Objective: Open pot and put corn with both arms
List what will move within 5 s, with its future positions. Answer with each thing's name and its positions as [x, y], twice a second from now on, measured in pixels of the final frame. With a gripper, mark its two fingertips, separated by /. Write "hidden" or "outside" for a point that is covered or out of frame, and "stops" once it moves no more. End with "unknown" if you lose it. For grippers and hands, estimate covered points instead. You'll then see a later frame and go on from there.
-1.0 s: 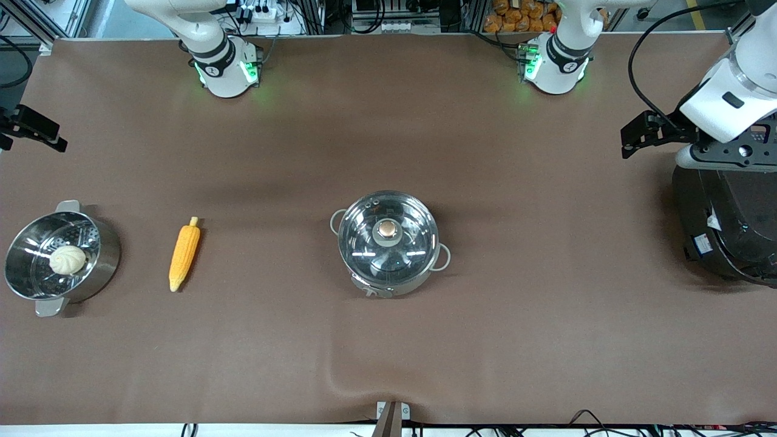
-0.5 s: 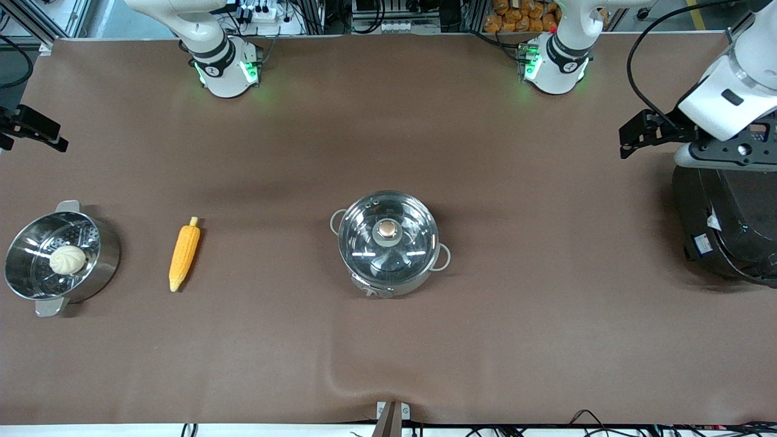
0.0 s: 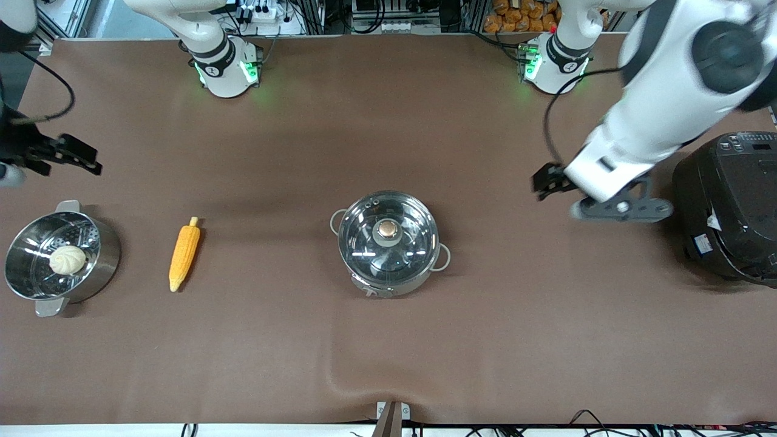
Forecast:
yellow corn cob: [185, 254] [185, 254] [185, 254] [185, 254] [184, 255] [169, 250] [231, 233] [335, 213] [373, 231] [385, 243] [387, 244]
glass pot lid with knob: [387, 237] [387, 237] [387, 237] [387, 237] [387, 237] [390, 239] [447, 256] [530, 280] stops
robot's left gripper: [544, 196]/[592, 197] [424, 239]/[464, 234] [374, 243]/[413, 239] [365, 239]/[402, 237] [375, 231]/[400, 229] [377, 229]/[397, 227] [454, 258]/[475, 250] [547, 286]/[565, 276] [532, 283]/[548, 274] [527, 286]/[553, 271] [585, 269]/[621, 254]
robot's right gripper: [51, 171]/[98, 171] [104, 208]/[145, 207] [138, 231]/[173, 230] [158, 240]/[190, 240] [174, 250]/[197, 252] [178, 251]/[187, 252] [192, 243]/[198, 243] [329, 213]/[336, 213] [382, 235]/[390, 237] [377, 234]/[403, 241] [340, 233]/[376, 243]

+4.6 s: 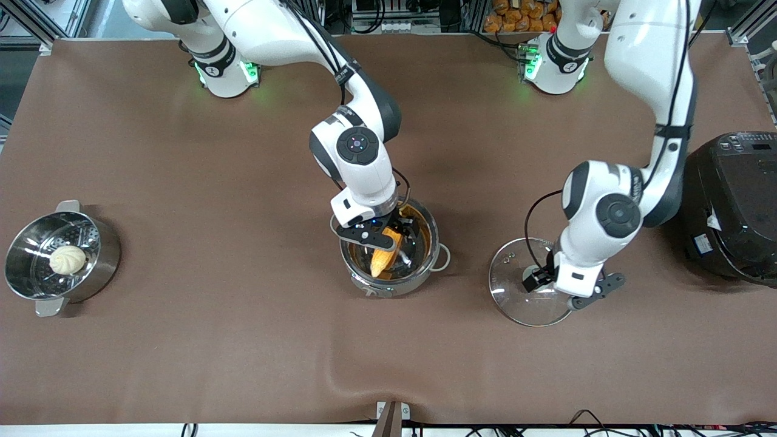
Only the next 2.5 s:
robot's left gripper: [531, 288]/[560, 271] [608, 247]/[648, 235] [645, 155]/[696, 154] [638, 142]/[692, 147] stops
robot's right gripper: [374, 231]/[406, 239] [311, 234]/[349, 245] [174, 233]/[219, 237] [65, 194]/[115, 191] [25, 154]/[77, 154] [27, 150]/[76, 152]

